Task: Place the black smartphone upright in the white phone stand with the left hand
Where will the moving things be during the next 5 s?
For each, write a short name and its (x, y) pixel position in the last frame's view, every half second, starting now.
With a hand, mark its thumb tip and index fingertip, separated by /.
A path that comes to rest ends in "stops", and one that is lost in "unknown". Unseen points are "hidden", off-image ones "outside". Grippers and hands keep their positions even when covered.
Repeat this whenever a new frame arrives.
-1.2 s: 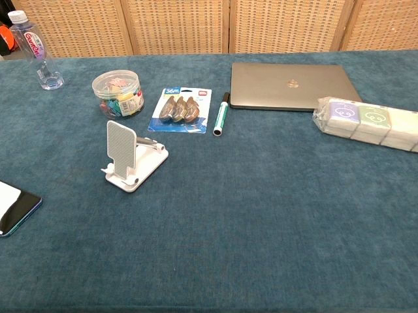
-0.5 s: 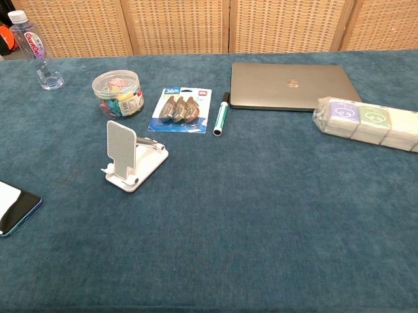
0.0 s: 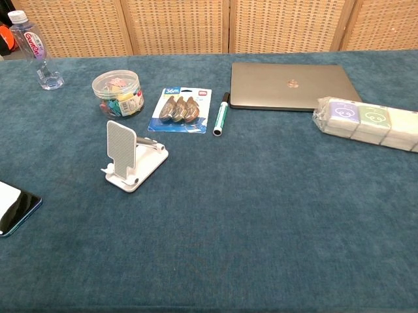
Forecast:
black smartphone: (4, 205) (4, 205) (4, 205) (4, 205) (4, 205) (3, 205) (2, 180) (8, 119) (55, 85) (100, 98) (119, 107)
left robot hand: outside (0, 181)/(36, 161) (0, 191)/(40, 169) (0, 201)/(35, 178) (0, 207)/(36, 183) (0, 212)/(33, 187) (0, 192)/(21, 166) (1, 124)/(23, 101) (32, 59)/(76, 60) (84, 71)/(129, 81) (103, 78)/(150, 95)

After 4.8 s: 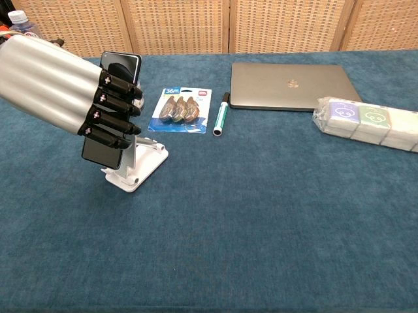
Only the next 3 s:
black smartphone: (112, 110) (124, 108) (129, 111) (132, 107) (133, 113) (131, 122) (131, 127)
white phone stand: (133, 157) (134, 157) (138, 155) (140, 151) (140, 152) stops
left robot hand: (97, 80)/(142, 96) (109, 80)/(160, 100) (116, 85)/(173, 108) (117, 87)/(175, 99) (113, 96)/(176, 103) (108, 104)/(174, 108) (99, 106)/(172, 104)

